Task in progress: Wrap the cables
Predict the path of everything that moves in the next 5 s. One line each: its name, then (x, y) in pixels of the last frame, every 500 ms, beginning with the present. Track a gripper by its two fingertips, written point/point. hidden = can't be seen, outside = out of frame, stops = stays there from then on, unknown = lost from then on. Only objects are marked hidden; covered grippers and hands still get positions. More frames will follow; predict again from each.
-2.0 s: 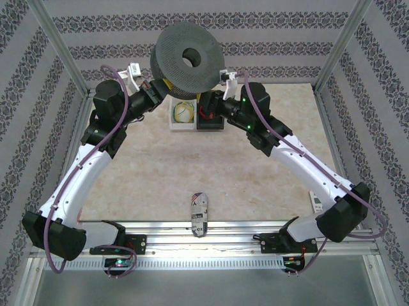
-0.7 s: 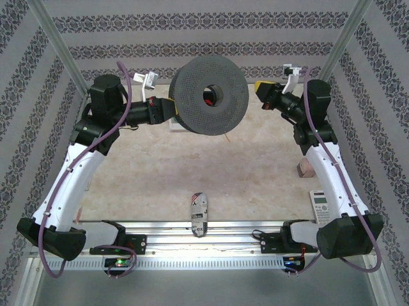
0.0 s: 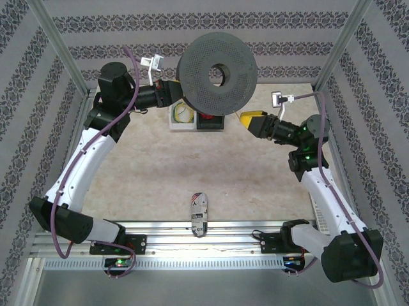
dark grey spool: (217, 75) (218, 71) (219, 74) (219, 85) (213, 103) (209, 107) (203, 111) (192, 114) (189, 117) (189, 122) (194, 123)
thin yellow cable: (218, 83) (219, 79) (220, 81) (224, 89) (220, 99) (209, 102) (199, 105) (192, 111) (189, 115) (189, 118) (193, 119)
robot's left gripper: (190, 89)/(190, 89) (190, 85)/(190, 85) (191, 88)/(191, 88) (191, 96)/(191, 96) (184, 108)/(184, 108) (181, 114)/(182, 114) (181, 112)/(182, 112) (176, 110)/(177, 111) (173, 114)/(174, 115) (172, 118)/(173, 118) (181, 120)/(182, 120)
robot's right gripper: (241, 118)/(241, 116) (236, 120)/(236, 118) (235, 115)/(236, 114) (249, 110)/(249, 110) (263, 95)/(263, 95) (246, 80)/(246, 80) (217, 87)/(217, 87) (199, 102)/(199, 102) (189, 110)/(189, 110) (186, 117)/(186, 117) (185, 131)/(187, 127)

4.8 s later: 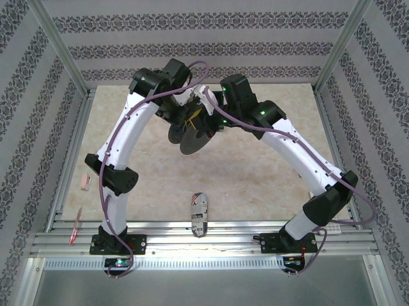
dark grey spool: (191, 125) (199, 120) (212, 127) (226, 136) (228, 136) (226, 140) (225, 146) (223, 153) (219, 159) (212, 164) (216, 169)
thin yellow cable: (190, 120) (198, 117) (208, 123) (219, 131) (220, 131) (222, 136) (221, 142) (220, 149) (219, 157) (217, 168) (219, 173)
robot's left gripper: (178, 120)/(178, 120) (185, 115)/(186, 116) (202, 128)/(202, 129) (204, 133)/(204, 133) (204, 133)/(204, 134) (202, 133)/(203, 134) (182, 114)/(194, 120) (152, 112)/(172, 118) (138, 133)/(160, 137) (137, 139)/(159, 142) (133, 134)/(156, 137)
robot's right gripper: (188, 123)/(189, 122) (198, 128)/(199, 119) (240, 120)/(247, 113) (242, 122)/(249, 115) (247, 119)/(253, 113) (246, 124)/(246, 124) (243, 131)/(243, 131) (241, 133)/(241, 133) (232, 141)/(232, 141) (226, 147)/(229, 149) (248, 125)/(264, 128)

